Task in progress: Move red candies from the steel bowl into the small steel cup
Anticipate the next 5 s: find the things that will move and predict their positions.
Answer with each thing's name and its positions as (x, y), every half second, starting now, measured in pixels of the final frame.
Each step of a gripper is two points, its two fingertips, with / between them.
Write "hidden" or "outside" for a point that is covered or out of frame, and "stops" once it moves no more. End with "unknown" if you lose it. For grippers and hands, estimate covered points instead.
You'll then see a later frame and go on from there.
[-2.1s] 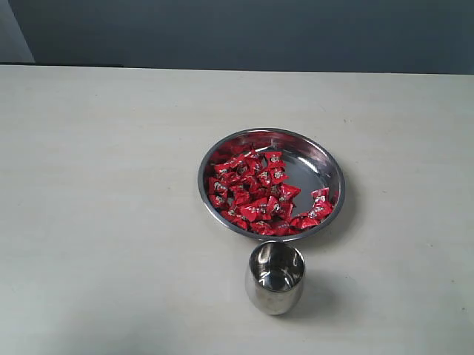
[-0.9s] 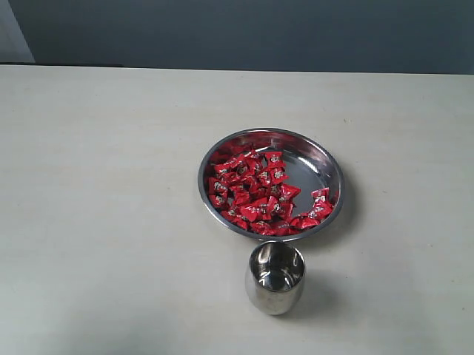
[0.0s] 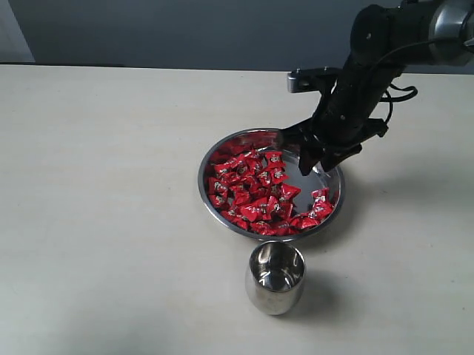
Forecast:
red wrapped candy: (289, 192) (289, 192) (289, 192) (289, 193) (289, 185) (292, 166) (285, 209) (280, 258) (285, 282) stops
robot's right gripper: (297, 169)/(319, 166) (283, 190)/(304, 188) (282, 188)/(303, 186) (280, 194)/(301, 192) (287, 190)/(287, 190) (291, 149)/(292, 149) (288, 218)/(289, 218) (278, 248)/(279, 248) (265, 229)/(284, 220) (262, 167)/(280, 158) (283, 154)/(303, 150)

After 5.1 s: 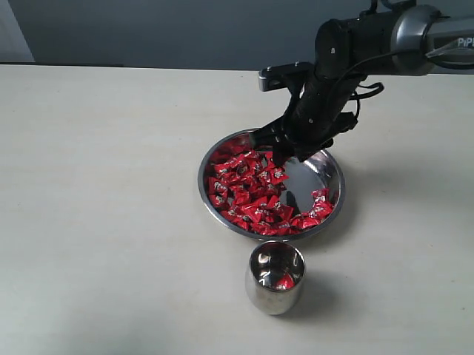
red wrapped candy: (278, 175) (277, 176) (276, 176) (275, 168) (278, 159) (282, 210) (286, 255) (288, 276) stops
robot's right gripper: (273, 162)/(296, 157) (263, 175)/(284, 171) (267, 179)/(286, 174) (277, 175)/(278, 175) (285, 158)/(285, 158) (277, 200)/(277, 200) (288, 260)/(288, 260) (270, 262)/(287, 253) (257, 153)/(278, 147) (261, 161)/(282, 155) (263, 169)/(283, 163)

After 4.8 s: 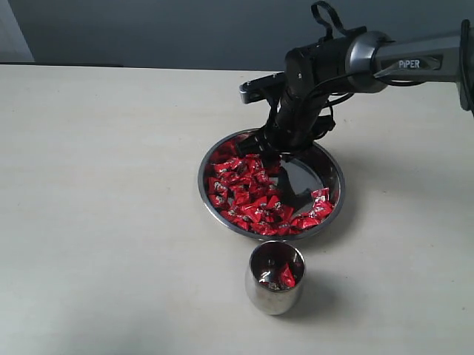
red wrapped candy: (272, 165) (269, 163) (267, 153) (256, 190) (285, 235) (281, 266) (277, 272) stops
red wrapped candy: (262, 177) (263, 176) (271, 174) (284, 185) (283, 183) (283, 183) (284, 185) (285, 187) (285, 187) (285, 183) (292, 178)
red wrapped candy: (272, 191) (271, 189) (271, 189) (271, 189) (271, 189) (271, 189) (271, 189) (271, 189) hidden (277, 182) (270, 181)
robot's right gripper: (262, 166)/(283, 159) (272, 166)/(274, 165) (271, 141)/(271, 141) (263, 201)/(263, 201) (292, 237)/(292, 237) (275, 256)/(276, 256) (264, 247)/(285, 236) (289, 169)/(308, 163) (266, 189)/(287, 184) (281, 180)/(287, 179) (288, 178)/(288, 178)

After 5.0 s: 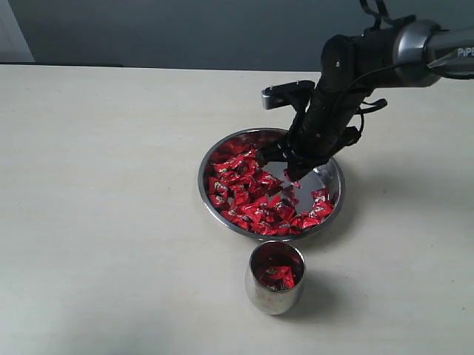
red wrapped candy: (292, 178) (284, 185) (275, 245) (280, 279) (276, 277) stops
red wrapped candy: (270, 181) (271, 182) (271, 182) (271, 182) hidden (271, 182) (271, 182) (271, 183) (274, 187) (279, 201) (279, 230)
robot's right gripper: (288, 178)/(288, 178) (278, 167)/(278, 167) (278, 255)/(278, 255) (264, 272)/(280, 262) (257, 198)/(276, 191) (240, 156)/(257, 151) (264, 182)/(279, 176) (265, 186)/(281, 180) (272, 163)/(275, 162) (278, 220)/(281, 219) (276, 260)/(279, 259)

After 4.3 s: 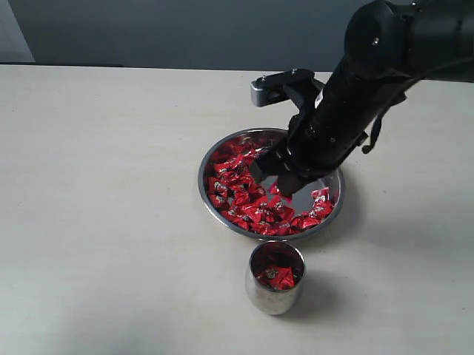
red wrapped candy: (279, 190) (279, 218) (279, 247) (279, 269) stops
red wrapped candy: (254, 211) (254, 211) (254, 211) (254, 211) (254, 211) (254, 211) (256, 211) (258, 180) (285, 250) (282, 259) (279, 268)
robot's right gripper: (277, 188)/(279, 187) (278, 252)/(281, 251) (267, 266)/(287, 255) (250, 186)/(270, 177) (251, 201)/(270, 194) (248, 217)/(266, 211) (255, 210)/(255, 210) (255, 177)/(255, 176) (279, 242)/(279, 242) (266, 264)/(282, 255) (254, 183)/(271, 176)

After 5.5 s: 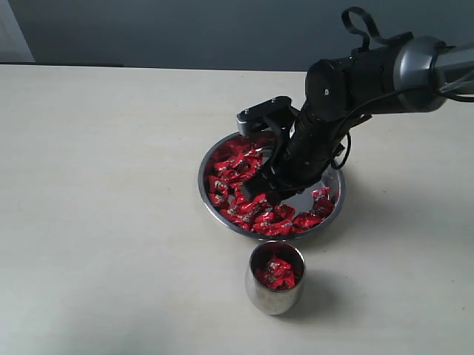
red wrapped candy: (280, 209) (283, 210) (282, 196) (273, 207) (273, 245) (278, 264) (281, 269) stops
robot's right gripper: (265, 202)/(281, 195) (268, 207)/(283, 199) (274, 207)/(280, 205) (269, 192)/(269, 192) (262, 249)/(263, 249) (267, 256)/(268, 256) (255, 236)/(275, 223) (252, 205)/(270, 195) (237, 205)/(255, 196) (238, 213)/(255, 204) (239, 212)/(257, 203)

